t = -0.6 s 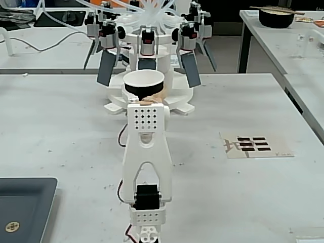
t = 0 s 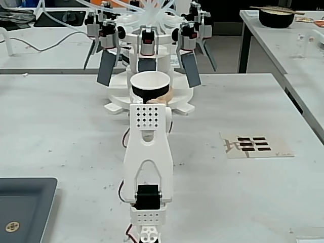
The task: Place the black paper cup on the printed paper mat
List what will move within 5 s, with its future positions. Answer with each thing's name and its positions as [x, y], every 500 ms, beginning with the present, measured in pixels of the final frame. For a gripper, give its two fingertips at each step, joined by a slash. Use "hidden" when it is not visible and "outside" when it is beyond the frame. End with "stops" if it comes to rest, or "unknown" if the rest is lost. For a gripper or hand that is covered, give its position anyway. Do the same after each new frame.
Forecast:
black paper cup: [150, 97] [150, 93] [150, 90] [154, 96] [167, 107] [190, 117] [212, 122] [232, 115] [247, 112] [255, 111] [256, 116]
gripper: [155, 91]/[152, 91] [155, 87]/[152, 87] [155, 84]/[152, 84] [158, 89]/[155, 89] [172, 101]/[170, 101] [194, 112]/[191, 112] [216, 118]/[213, 117] [235, 108]/[233, 107] [252, 106]/[250, 105] [260, 103]/[258, 103] [262, 107]/[260, 107]

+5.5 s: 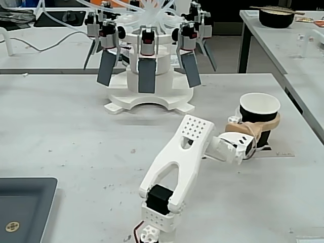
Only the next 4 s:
gripper: [260, 117]/[258, 116] [261, 117]/[246, 112] [263, 118]/[234, 107] [258, 118]/[226, 105] [247, 110]/[216, 99] [207, 101]/[178, 94] [167, 95]/[141, 92] [159, 78]/[138, 76] [152, 85]/[136, 84]

